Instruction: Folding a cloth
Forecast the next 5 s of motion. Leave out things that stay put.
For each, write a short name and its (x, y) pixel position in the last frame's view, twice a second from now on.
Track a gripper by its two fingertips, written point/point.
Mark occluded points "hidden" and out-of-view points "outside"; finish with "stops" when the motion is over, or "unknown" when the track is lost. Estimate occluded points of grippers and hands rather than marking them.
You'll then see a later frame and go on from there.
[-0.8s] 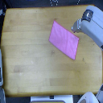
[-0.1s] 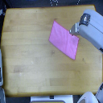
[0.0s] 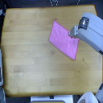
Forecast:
robot gripper: (69, 34)/(78, 36) (70, 42)/(78, 43) (70, 45)/(79, 46) (70, 47)/(78, 47) (69, 47)/(77, 48) (68, 47)/(76, 48) (68, 46)/(75, 47) (68, 45)/(74, 46) (69, 45)/(73, 46) (70, 45)/(73, 45) (71, 44)/(72, 45)

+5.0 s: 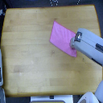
pink cloth: (64, 39) (63, 37) (61, 36) (57, 34) (54, 33) (53, 33) (53, 32) (53, 32) (53, 32) (52, 32) (51, 31)
robot gripper: (71, 44)/(72, 45) (68, 40)/(69, 40) (65, 36)/(67, 36) (55, 32)/(56, 33) (47, 29)/(48, 30) (47, 28)/(48, 29) (46, 27)/(47, 28) (45, 27)/(47, 27) (45, 27)/(50, 28) (45, 27)/(52, 28) (45, 23)/(55, 25)

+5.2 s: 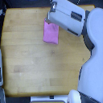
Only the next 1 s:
robot gripper: (46, 20)/(56, 22) (52, 11)/(62, 13) (60, 12)/(71, 14)

